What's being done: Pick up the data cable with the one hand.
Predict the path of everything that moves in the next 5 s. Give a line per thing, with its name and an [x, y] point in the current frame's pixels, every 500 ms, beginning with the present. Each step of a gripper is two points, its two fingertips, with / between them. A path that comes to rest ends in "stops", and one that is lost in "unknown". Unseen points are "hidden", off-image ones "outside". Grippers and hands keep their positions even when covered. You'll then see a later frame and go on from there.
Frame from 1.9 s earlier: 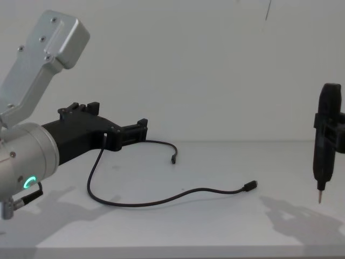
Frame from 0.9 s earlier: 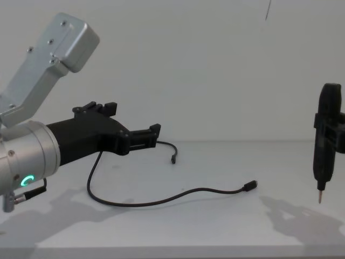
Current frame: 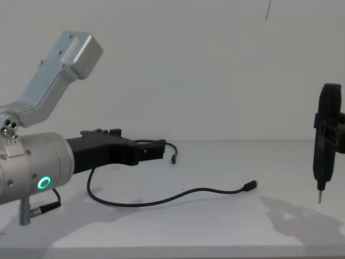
black data cable: [156, 179] [156, 179] [156, 179] [156, 179] [156, 179] [156, 179] [156, 179] [156, 178] [154, 177] [152, 166] [146, 158]
left gripper: [117, 134]/[162, 146] [133, 142]/[175, 155] [149, 151]/[188, 165] [160, 157]/[194, 177] [170, 163]/[201, 187] [181, 168]/[210, 193] [190, 177]/[215, 196] [198, 185]/[212, 195] [203, 186]/[208, 190] [205, 161]/[208, 163] [198, 143]/[200, 146]

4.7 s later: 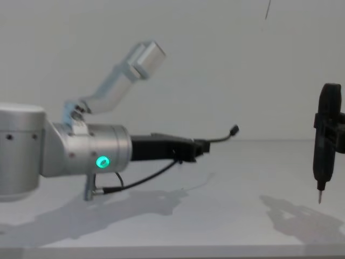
black data cable: [152, 158] [143, 158] [133, 159] [132, 164] stops
black voltage tester pen: [326, 138] [326, 138] [326, 138] [326, 138] [324, 130] [315, 108] [302, 81] [288, 53] [275, 48] [265, 54] [265, 57]
left gripper: [205, 145]/[208, 147] [192, 142]/[195, 145] [179, 140]/[182, 143] [178, 145]/[181, 148] [180, 146]/[183, 150] stops
right gripper: [318, 121]/[333, 120] [318, 121]/[333, 120] [318, 121]/[333, 120] [318, 121]/[333, 120] [316, 114]/[331, 113] [309, 91]/[324, 92] [298, 63]/[312, 64] [286, 34]/[300, 37] [274, 28]/[287, 32] [264, 33]/[277, 38] [263, 37]/[276, 41]

